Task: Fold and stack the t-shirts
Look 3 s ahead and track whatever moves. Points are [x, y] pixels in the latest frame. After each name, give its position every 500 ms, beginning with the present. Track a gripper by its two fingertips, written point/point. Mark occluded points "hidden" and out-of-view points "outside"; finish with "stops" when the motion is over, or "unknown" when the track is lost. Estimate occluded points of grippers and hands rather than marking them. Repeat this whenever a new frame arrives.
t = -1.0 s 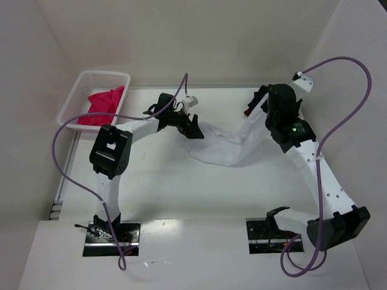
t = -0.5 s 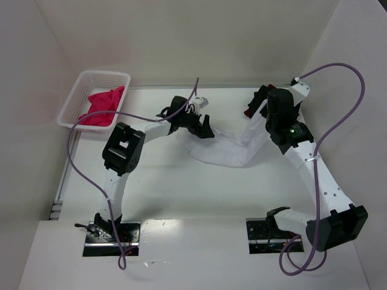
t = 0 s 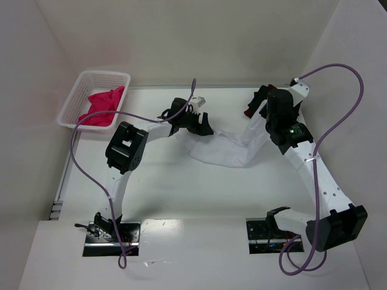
white t-shirt: [229, 142] [229, 142] [229, 142] [229, 141] [203, 90] [195, 109] [201, 164]
robot's left gripper: [204, 129]/[213, 133] [206, 131]/[212, 133] [208, 133]/[209, 134] [202, 128]/[202, 128] [134, 68]/[134, 68] [74, 93]/[74, 93] [61, 118]/[61, 118]
robot's right gripper: [271, 105]/[271, 105] [271, 105]/[271, 105] [270, 104]/[270, 104] [271, 104]/[271, 104] [281, 55]/[281, 55] [321, 58]/[321, 58] [334, 88]/[334, 88]

